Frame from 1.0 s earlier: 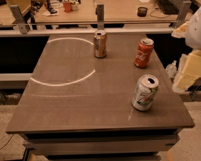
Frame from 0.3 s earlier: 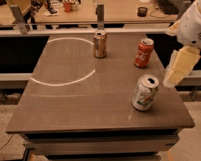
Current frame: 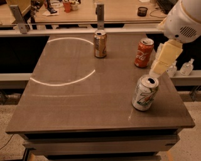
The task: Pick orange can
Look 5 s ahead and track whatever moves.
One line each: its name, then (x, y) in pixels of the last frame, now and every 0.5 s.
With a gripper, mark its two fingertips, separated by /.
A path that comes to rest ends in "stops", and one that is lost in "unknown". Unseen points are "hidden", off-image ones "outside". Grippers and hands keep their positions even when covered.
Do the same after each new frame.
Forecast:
robot gripper: (153, 75)/(158, 27) (141, 68)/(149, 24) (128, 59)/(141, 21) (121, 55)/(132, 22) (116, 53)/(125, 25) (115, 53)/(124, 26) (111, 52)/(122, 26) (105, 48)/(119, 26) (100, 47)/(114, 26) (96, 49)/(109, 29) (94, 51)/(106, 31)

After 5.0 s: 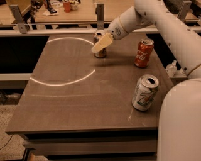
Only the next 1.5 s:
orange can: (100, 44) (99, 44) (99, 42) (98, 33)
robot gripper: (94, 51)/(106, 31) (94, 49)/(101, 36) (95, 46)/(99, 35) (94, 36)/(99, 26)

